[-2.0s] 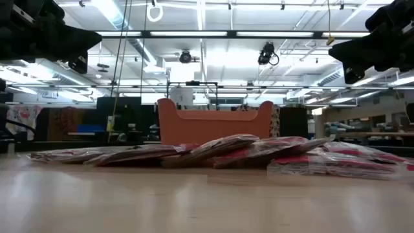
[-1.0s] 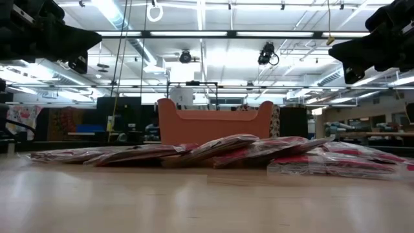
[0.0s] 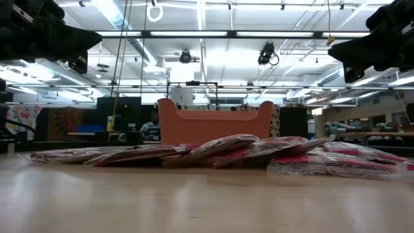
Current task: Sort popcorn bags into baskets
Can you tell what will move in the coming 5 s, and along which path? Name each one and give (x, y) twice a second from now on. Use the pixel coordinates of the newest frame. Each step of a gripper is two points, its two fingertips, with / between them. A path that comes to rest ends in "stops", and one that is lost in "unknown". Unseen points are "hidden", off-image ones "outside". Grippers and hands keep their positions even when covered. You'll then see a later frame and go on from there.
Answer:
red popcorn bag: (275, 150) (275, 150) (275, 150) (275, 150) (275, 150) (275, 150) (271, 148) (283, 119) (233, 68) (216, 82) (220, 110)
red popcorn bag: (211, 150) (211, 150) (211, 150) (211, 150) (211, 150) (211, 150) (208, 150) (198, 147) (186, 151) stops
red popcorn bag: (140, 155) (140, 155) (140, 155) (140, 155) (140, 155) (140, 155) (137, 154) (131, 154) (125, 153) stops
red popcorn bag: (81, 155) (81, 155) (81, 155) (81, 155) (81, 155) (81, 155) (81, 155) (78, 155) (73, 155) stops
red popcorn bag: (249, 157) (249, 157) (249, 157) (249, 157) (249, 157) (249, 157) (246, 156) (238, 147) (226, 159) stops
robot's left gripper: (102, 39)/(101, 38) (98, 22)/(97, 21) outside (95, 3)/(94, 1) (96, 4)/(95, 2) (95, 1)/outside (97, 3)/(96, 2) stops
robot's right gripper: (330, 49)/(327, 52) (330, 10)/(328, 14) (321, 19)/(318, 24) (288, 61)/(287, 63) (306, 117)/(294, 111) (320, 146)/(297, 131) (301, 150)/(292, 144) (300, 106)/(299, 106) (245, 52)/(245, 52) (228, 82)/(228, 82) (223, 106)/(224, 106)

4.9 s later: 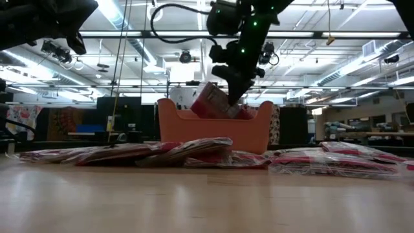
red popcorn bag: (185, 151) (185, 151) (185, 151) (182, 150) (176, 149) (175, 133) (196, 78) (211, 90) (218, 120) hidden hidden
red popcorn bag: (124, 153) (124, 153) (124, 153) (123, 153) (120, 152) (117, 148) (110, 139) (108, 157) stops
red popcorn bag: (72, 155) (72, 155) (72, 155) (72, 155) (70, 155) (66, 155) (59, 154) stops
red popcorn bag: (226, 159) (226, 159) (226, 159) (224, 159) (218, 159) (213, 159) stops
robot's right gripper: (230, 104)/(230, 104) (214, 93)/(214, 93) (238, 112)/(221, 105) (242, 143)/(225, 130) (226, 152)/(212, 140) (210, 124)/(209, 123) (209, 58)/(209, 58) (220, 81)/(220, 81) (221, 118)/(223, 115) (239, 89)/(237, 87) (329, 106)/(317, 104)

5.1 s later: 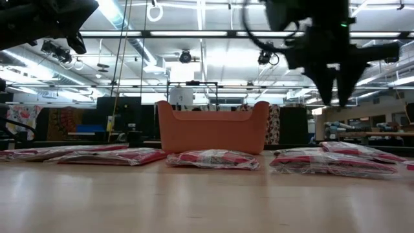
red popcorn bag: (213, 159) (213, 159) (213, 159) (213, 159) (213, 159) (213, 159) (213, 159) (211, 159) (201, 159) stops
red popcorn bag: (332, 166) (332, 166) (332, 166) (335, 166) (344, 166) (345, 166) (345, 166) (339, 167) (321, 170) stops
red popcorn bag: (363, 153) (363, 153) (363, 153) (361, 153) (360, 153) (360, 153) (356, 153) (333, 151) (293, 149) stops
robot's right gripper: (345, 109)/(330, 107) (351, 135)/(332, 134) (353, 141)/(335, 145) (342, 138)/(327, 141) (362, 133)/(348, 134) (383, 135)/(369, 134) (392, 147)/(379, 143) (347, 158)/(339, 155) (291, 111)/(284, 110) (338, 149)/(307, 137) (341, 159)/(314, 144)

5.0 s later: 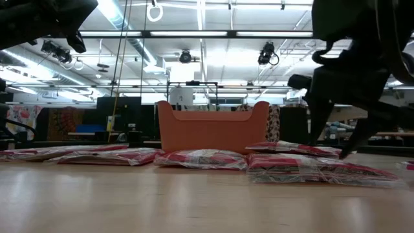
red popcorn bag: (293, 149) (291, 149) (275, 149) (260, 135) (223, 81) (201, 58) (221, 91) (220, 113) hidden hidden hidden
robot's right gripper: (341, 159)/(314, 144) (325, 163)/(305, 149) (315, 161)/(314, 160) (293, 126)/(292, 126) (251, 70)/(251, 69) (222, 53)/(223, 53) (233, 83)/(234, 83) (229, 102)/(229, 102) (221, 109)/(223, 107) (195, 69)/(193, 70) (238, 82)/(222, 82)

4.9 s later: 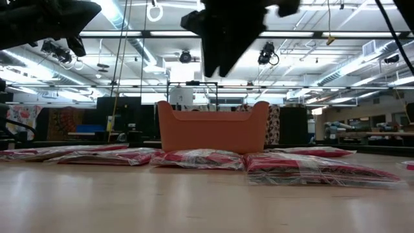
red popcorn bag: (311, 153) (311, 153) (311, 153) (311, 153) (309, 152) (306, 152) (304, 151) (303, 151) (258, 97) (228, 81) (215, 85)
robot's right gripper: (222, 76)/(209, 77) (302, 116)/(286, 113) (330, 128)/(319, 122) (319, 150)/(308, 138) (319, 157)/(309, 147) (319, 149)/(309, 140) (322, 159)/(312, 148) (320, 155)/(319, 155) (305, 98)/(305, 98) (218, 43)/(218, 43) (217, 87)/(219, 87)

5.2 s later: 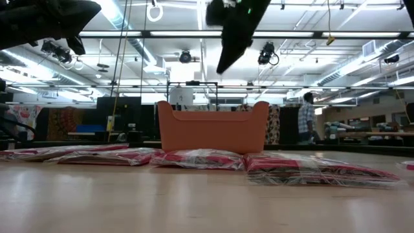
red popcorn bag: (411, 166) (411, 166) (411, 166) (411, 166) (411, 166) (411, 166) (410, 165) (394, 125) (365, 63) (267, 59) (218, 95)
robot's left gripper: (101, 7)/(100, 6) (101, 8)/(100, 7) (101, 8)/(100, 6) outside (98, 2)/(98, 0) (101, 8)/(101, 7) (102, 11)/(102, 10) (103, 12)/(102, 10) stops
robot's right gripper: (217, 72)/(218, 73) (263, 74)/(250, 75) (375, 94)/(341, 100) outside outside outside outside outside outside (265, 51)/(265, 50) (222, 85)/(223, 84)

